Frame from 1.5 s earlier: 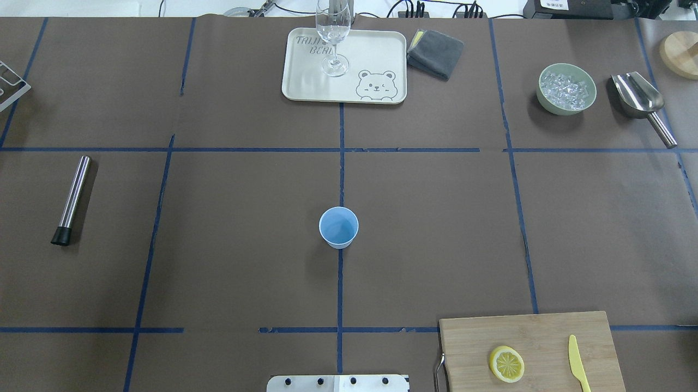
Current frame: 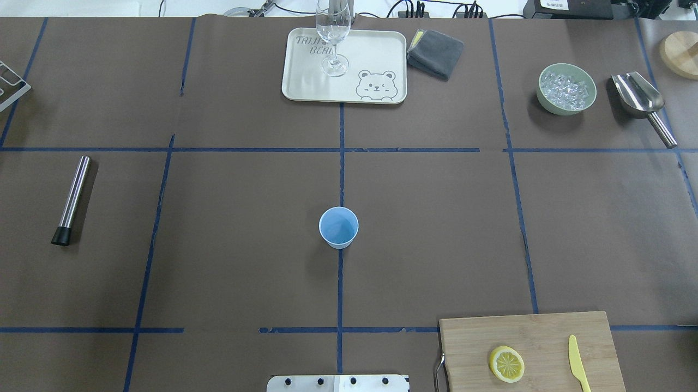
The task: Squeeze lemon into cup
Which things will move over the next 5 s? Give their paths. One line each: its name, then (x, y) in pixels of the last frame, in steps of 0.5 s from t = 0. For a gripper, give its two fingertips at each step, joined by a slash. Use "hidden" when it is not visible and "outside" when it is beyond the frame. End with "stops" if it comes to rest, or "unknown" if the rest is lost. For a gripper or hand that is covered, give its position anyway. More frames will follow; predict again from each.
lemon slice: (508, 365) (508, 365) (508, 365) (508, 365) (508, 365) (508, 365) (508, 365) (508, 365) (508, 365) (505, 360) (499, 349)
robot's right gripper: outside (652, 212)/(685, 201) (550, 261)/(589, 252) (489, 332)/(532, 326) (491, 364)/(536, 359) (489, 374)/(534, 367) (491, 374)/(536, 367) (491, 374)/(533, 368) (492, 372)/(532, 367) (490, 367)/(520, 363) (489, 355)/(516, 352)

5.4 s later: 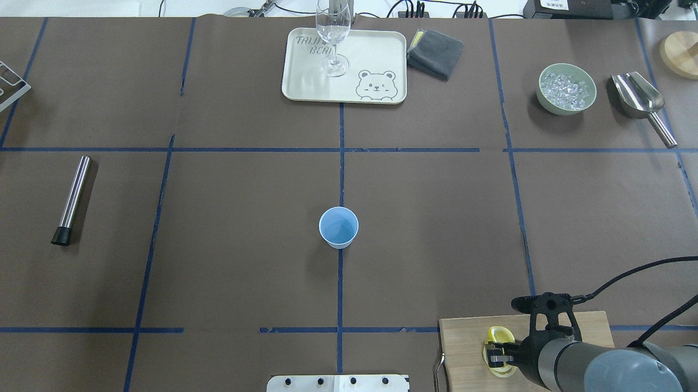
lemon slice: (499, 340) (498, 331) (495, 321) (460, 303) (391, 249) (344, 217) (337, 215) (338, 226) (339, 232) stops
robot's left gripper: outside outside outside outside outside outside outside outside outside (39, 152)/(74, 155) (59, 170)/(90, 174)
robot's right gripper: (492, 347)/(514, 345) (489, 339)/(511, 337) (486, 328)/(509, 327) (450, 311)/(472, 311) (378, 257)/(402, 260) (334, 224)/(357, 228) (328, 221)/(352, 226) (322, 222)/(360, 228) (345, 195)/(389, 206) (403, 178)/(448, 191) (408, 179)/(453, 192)

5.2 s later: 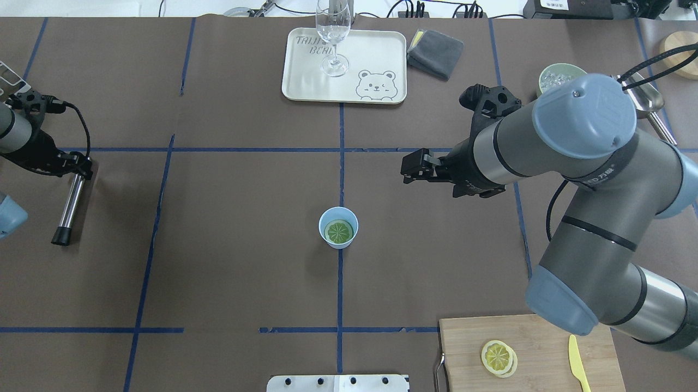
steel muddler with black tip: (72, 201) (72, 201) (72, 201) (72, 201) (73, 201) (80, 201) (111, 191) (150, 177) (194, 165) (253, 158) (312, 152)
robot's left gripper: (62, 173)/(90, 177) (65, 174)/(91, 177) (67, 174)/(91, 177) (68, 173)/(92, 176) (74, 176)/(96, 179) (84, 181)/(98, 183) (93, 175)/(104, 177) (124, 150)/(135, 153) (225, 143)/(235, 149) (315, 113)/(326, 122) (324, 124)/(338, 131)
robot's right gripper: (408, 179)/(453, 192) (407, 180)/(452, 192) (407, 180)/(452, 193) (407, 181)/(452, 193) (407, 181)/(451, 193) (406, 181)/(451, 193) (404, 181)/(449, 194) (409, 171)/(455, 185) (438, 155)/(483, 170) (474, 139)/(519, 153) (486, 129)/(531, 144)

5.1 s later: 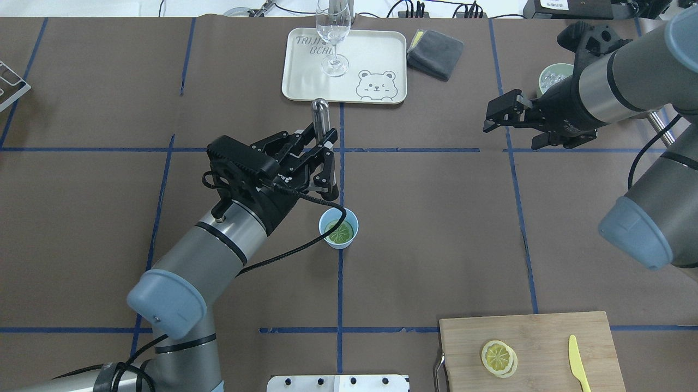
steel muddler with black tip: (325, 150) (329, 169) (337, 184) (345, 197) (345, 202) (348, 195) (351, 189) (337, 175) (296, 147) (234, 134) (160, 152)
robot's left gripper: (321, 126)/(335, 132) (324, 145)/(339, 152) (332, 160)/(345, 167) (340, 177)/(353, 183) (341, 184)/(354, 190) (342, 187)/(354, 193) (344, 180)/(357, 187) (342, 135)/(357, 143) (304, 109)/(319, 116) (234, 107)/(247, 115) (160, 109)/(171, 117)
robot's right gripper: (487, 128)/(531, 144) (485, 128)/(530, 143) (485, 128)/(530, 144) (486, 128)/(530, 144) (485, 127)/(529, 143) (486, 125)/(531, 141) (492, 115)/(536, 133) stops

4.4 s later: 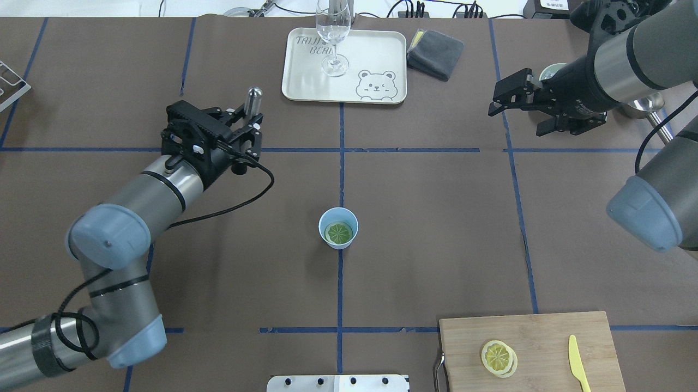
steel muddler with black tip: (246, 131) (172, 149) (97, 167) (57, 191) (58, 213) (72, 223) (78, 221) (85, 223) (89, 225) stops
robot's left gripper: (248, 108)/(261, 116) (171, 105)/(183, 113) (97, 140)/(108, 147) (54, 165)/(67, 170) (67, 190)/(79, 192) (74, 202)/(87, 202) (80, 200)/(92, 200) (88, 201)/(100, 202) (92, 205)/(104, 206) (95, 205)/(107, 206) (87, 203)/(114, 205)

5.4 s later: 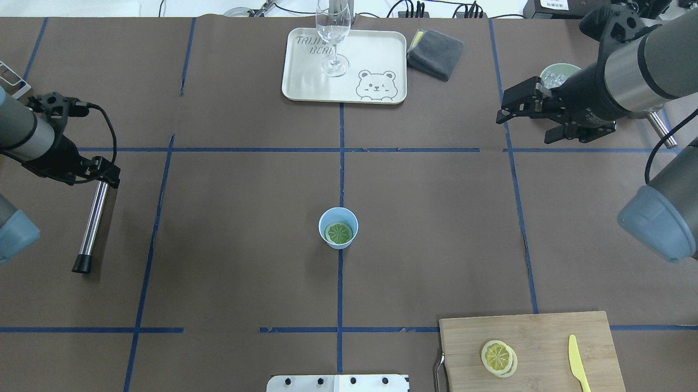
robot's left gripper: (73, 179)/(114, 182) outside/(40, 145) outside outside outside outside outside outside outside outside outside
robot's right gripper: (502, 121)/(546, 139) (584, 134)/(629, 139) (686, 145)/outside outside outside outside outside outside outside stops

